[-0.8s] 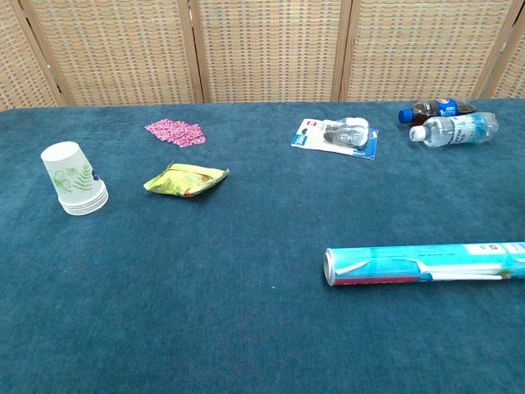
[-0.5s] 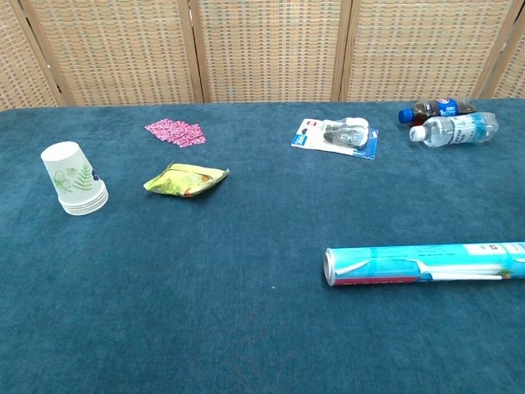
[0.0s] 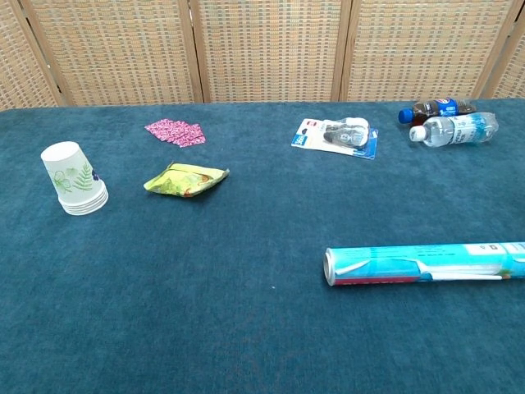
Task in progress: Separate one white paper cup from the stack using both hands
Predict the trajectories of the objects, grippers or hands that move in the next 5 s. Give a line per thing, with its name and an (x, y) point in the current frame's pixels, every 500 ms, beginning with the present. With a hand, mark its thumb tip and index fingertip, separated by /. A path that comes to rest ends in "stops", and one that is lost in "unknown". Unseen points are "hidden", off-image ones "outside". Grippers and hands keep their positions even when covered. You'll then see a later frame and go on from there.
single white paper cup: (73, 174) (73, 174) (79, 172) (89, 153) (162, 96) (270, 102) (326, 109) (341, 121) stops
stack of white paper cups: (76, 181) (76, 181) (82, 178) (94, 160) (176, 103) (285, 108) (340, 114) (356, 126) (358, 124) (358, 118) (360, 117)
left robot hand: outside (47, 170)/(79, 108) (69, 183)/(89, 148) (81, 165)/(95, 128) (153, 109)/(160, 68) (259, 107)/(253, 76) (316, 111)/(305, 85) (332, 121)/(320, 98) (336, 125)/(322, 101) stops
right robot hand: outside outside outside outside outside (523, 103)/(518, 33) (469, 112)/(428, 46) (413, 132)/(378, 82) (392, 118)/(363, 93) (389, 114)/(369, 100) (390, 114)/(375, 104)

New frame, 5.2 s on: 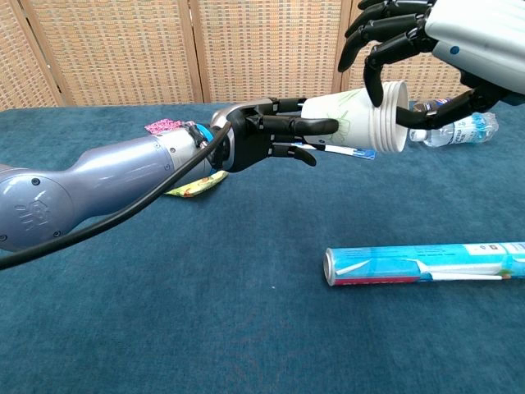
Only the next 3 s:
single white paper cup: (345, 120) (301, 109) (200, 91) (108, 120) (88, 163) (80, 184) (79, 185)
stack of white paper cups: (362, 118) (417, 130) (440, 144) (460, 171) (452, 192) (439, 203) (435, 203)
left robot hand: (338, 126)/(325, 104) (291, 109)/(279, 88) (191, 95)/(189, 66) (97, 129)/(113, 88) (63, 168)/(94, 116) (52, 185)/(89, 113) outside
right robot hand: (391, 115)/(377, 105) (439, 99)/(422, 89) (461, 118)/(447, 112) (468, 148)/(451, 147) (469, 171)/(427, 166) (468, 176)/(393, 163) outside

